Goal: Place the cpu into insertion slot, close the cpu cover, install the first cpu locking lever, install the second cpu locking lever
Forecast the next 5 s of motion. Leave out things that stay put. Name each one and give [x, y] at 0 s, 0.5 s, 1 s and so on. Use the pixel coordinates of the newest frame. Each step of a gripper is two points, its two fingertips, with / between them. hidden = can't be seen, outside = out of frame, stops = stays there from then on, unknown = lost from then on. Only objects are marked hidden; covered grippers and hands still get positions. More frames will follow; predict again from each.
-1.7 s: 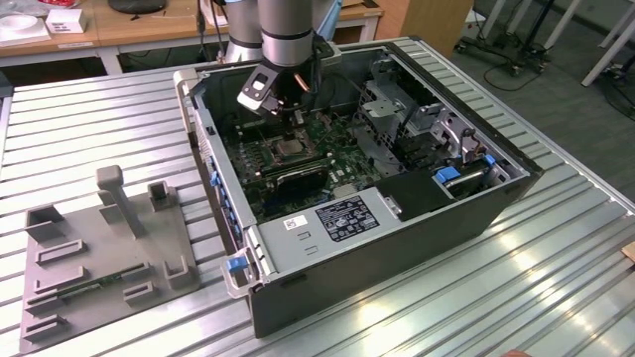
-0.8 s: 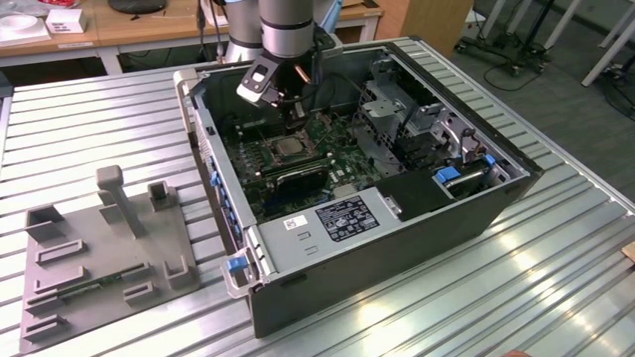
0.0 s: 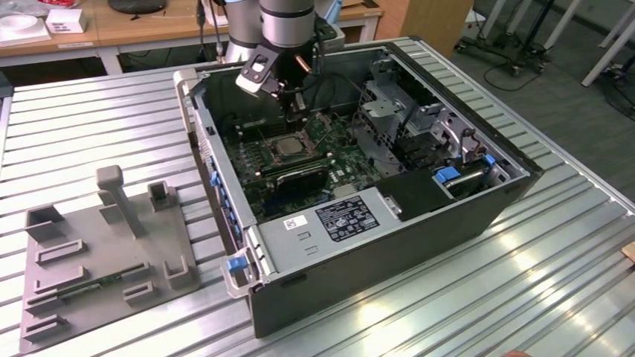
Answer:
gripper: [293, 132]/[293, 132] [293, 130]/[293, 130] [293, 129]/[293, 129] [293, 129]/[293, 129] [293, 128]/[293, 128] [293, 128]/[293, 128] [295, 128]/[295, 128] [299, 127]/[299, 127] [303, 125]/[303, 125] [309, 124]/[309, 124] [315, 122]/[315, 122]

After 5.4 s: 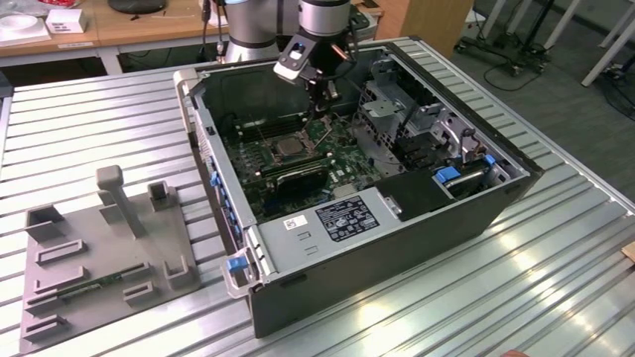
gripper: [319, 121]/[319, 121] [321, 121]/[321, 121] [322, 121]/[322, 121] [324, 120]/[324, 120] [327, 119]/[327, 119] [330, 119]/[330, 118] [332, 118]/[332, 118] stops

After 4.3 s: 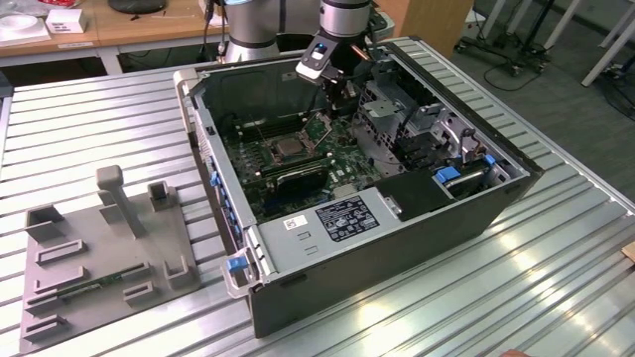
metal CPU socket cover: [316, 131] [316, 131] [316, 131] [316, 131] [314, 130] [310, 130] [305, 131] [296, 139] [289, 147] stops
gripper: [335, 119]/[335, 119] [336, 120]/[336, 120] [336, 121]/[336, 121] [335, 122]/[335, 122] [331, 123]/[331, 123] [323, 125]/[323, 125] [318, 126]/[318, 126] [315, 127]/[315, 127] [314, 128]/[314, 127] [309, 130]/[309, 130] [309, 130]/[309, 130]

